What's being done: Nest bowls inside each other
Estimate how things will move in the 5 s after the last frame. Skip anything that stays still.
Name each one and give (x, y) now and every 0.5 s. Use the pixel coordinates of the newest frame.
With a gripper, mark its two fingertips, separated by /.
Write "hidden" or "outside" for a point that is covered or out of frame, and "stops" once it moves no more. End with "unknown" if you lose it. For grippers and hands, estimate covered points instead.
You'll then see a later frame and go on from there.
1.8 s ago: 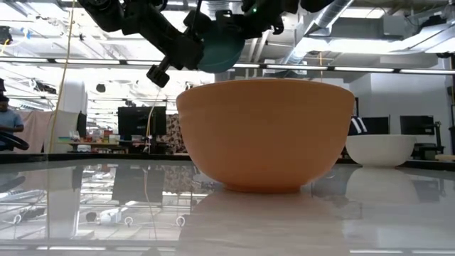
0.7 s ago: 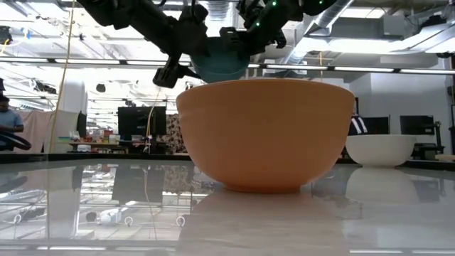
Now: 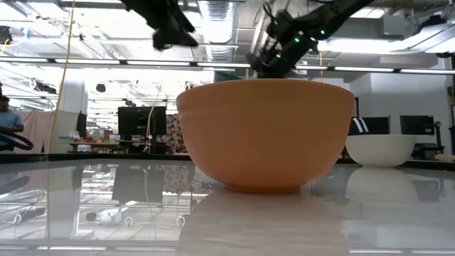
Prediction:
robot's left gripper: (194, 29)/(197, 44) (168, 31)/(170, 19) (169, 36)/(170, 22) (167, 40)/(168, 26) (166, 41)/(167, 27) (164, 44)/(166, 32) (160, 46)/(161, 35) (131, 60)/(126, 46) (74, 35)/(39, 5) outside outside
robot's right gripper: (249, 94)/(250, 94) (247, 108)/(247, 108) (243, 128)/(244, 129) (247, 137)/(247, 137) (243, 135)/(248, 137) (241, 133)/(249, 136) (245, 109)/(252, 112) (293, 95)/(299, 99) (324, 102)/(326, 105) (329, 94)/(329, 96) (318, 91)/(318, 95)

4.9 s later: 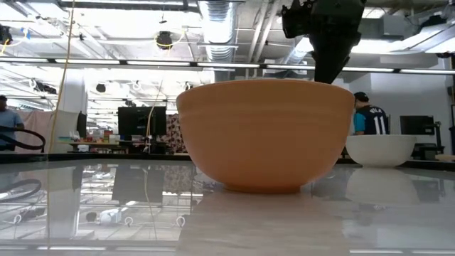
red bowl: hidden hidden hidden (1, 104) (99, 72) (153, 42) (169, 50) (204, 57) (210, 36) (216, 37) (204, 42)
robot's left gripper: outside outside outside outside (132, 45)/(132, 45) (149, 27)/(149, 27) (151, 35)/(151, 35) (199, 55)/(199, 55) (198, 47)/(198, 47) (206, 48)/(206, 48) (188, 57)/(188, 57)
robot's right gripper: (318, 91)/(319, 94) (314, 90)/(315, 94) (309, 90)/(310, 93) (285, 86)/(292, 87) (264, 76)/(272, 78) (229, 28)/(238, 30) (225, 20)/(234, 23) (233, 27)/(242, 28) (254, 13)/(265, 11) (241, 14)/(252, 13) (230, 12)/(241, 11)

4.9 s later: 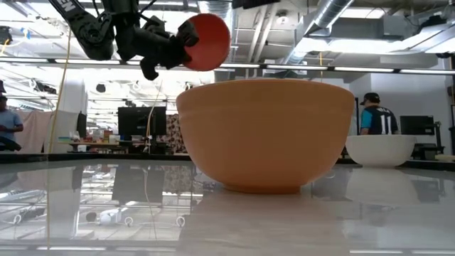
red bowl: (203, 42) (205, 44) (206, 45) (210, 49) (216, 58) (222, 69) (237, 83) hidden hidden hidden hidden
robot's left gripper: (188, 58)/(188, 58) (186, 58)/(186, 58) (188, 57)/(188, 57) (191, 58)/(191, 58) (195, 65)/(204, 63) (194, 66)/(207, 64) (183, 56)/(197, 58) (178, 49)/(188, 46) (173, 62)/(180, 59) (168, 72)/(174, 70) (167, 74)/(174, 71)
robot's right gripper: (233, 5)/(244, 6) (219, 18)/(231, 16) (225, 34)/(236, 31) (231, 45)/(232, 45) (232, 54)/(233, 54) (240, 70)/(240, 70) (246, 89)/(246, 89) (254, 101)/(254, 101) (249, 113)/(250, 113) (244, 119)/(245, 119) (251, 123)/(251, 123)

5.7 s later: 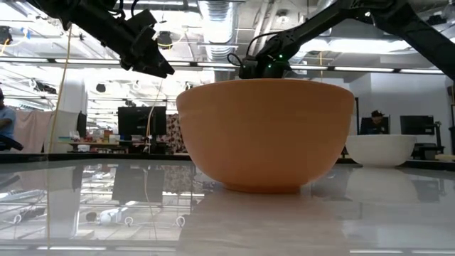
robot's left gripper: (166, 76)/(173, 73) (163, 83)/(170, 81) (164, 82)/(170, 80) (165, 80)/(171, 78) (161, 94)/(168, 93) (158, 100)/(166, 97) (158, 101)/(166, 98) (153, 110)/(160, 108) (152, 116)/(156, 114) (166, 89)/(160, 75) (165, 81)/(157, 65)
robot's right gripper: (251, 133)/(251, 133) (242, 129)/(248, 132) (242, 125)/(250, 130) (243, 120)/(250, 125) (247, 112)/(251, 114) (244, 118)/(245, 118) (245, 121)/(245, 121) (310, 118)/(311, 118) (330, 108)/(336, 105) (318, 92)/(325, 96) (318, 103)/(324, 106)

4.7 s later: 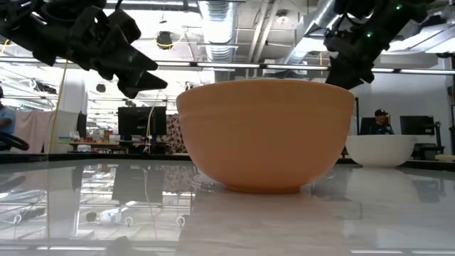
white bowl: (380, 150) (380, 150) (380, 150) (380, 150) (380, 150) (380, 150) (371, 146) (355, 139) hidden (251, 69) hidden
robot's left gripper: (166, 83)/(158, 66) (165, 82)/(158, 66) (170, 41)/(162, 21) (145, 17)/(139, 1) (138, 39)/(134, 22) (138, 39)/(133, 21) (137, 46)/(132, 29) (136, 49)/(131, 33) (136, 51)/(131, 35) (136, 53)/(133, 38) (135, 57)/(132, 42)
robot's right gripper: (321, 93)/(326, 96) (296, 97)/(302, 103) (290, 70)/(293, 77) (328, 75)/(331, 79) (346, 117)/(352, 116) (349, 136)/(356, 134) (358, 150)/(360, 149) (337, 139)/(337, 139) (267, 85)/(267, 85) (245, 67)/(245, 67) (230, 92)/(230, 92)

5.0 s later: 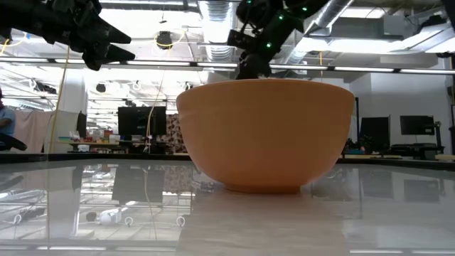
robot's left gripper: (135, 57)/(132, 42) (134, 58)/(131, 44) (134, 59)/(130, 45) (133, 60)/(130, 46) (133, 60)/(130, 46) (132, 62)/(129, 47) (130, 62)/(123, 44) (129, 61)/(120, 42) (129, 59)/(120, 40) (129, 61)/(121, 43) (129, 65)/(121, 48)
robot's right gripper: (230, 92)/(230, 92) (225, 109)/(225, 109) (226, 113)/(226, 113) (225, 110)/(226, 111) (225, 108)/(227, 110) (221, 82)/(222, 88) (256, 81)/(259, 91) (293, 116)/(302, 116) (230, 83)/(231, 86) (235, 110)/(238, 110) (247, 133)/(250, 131)

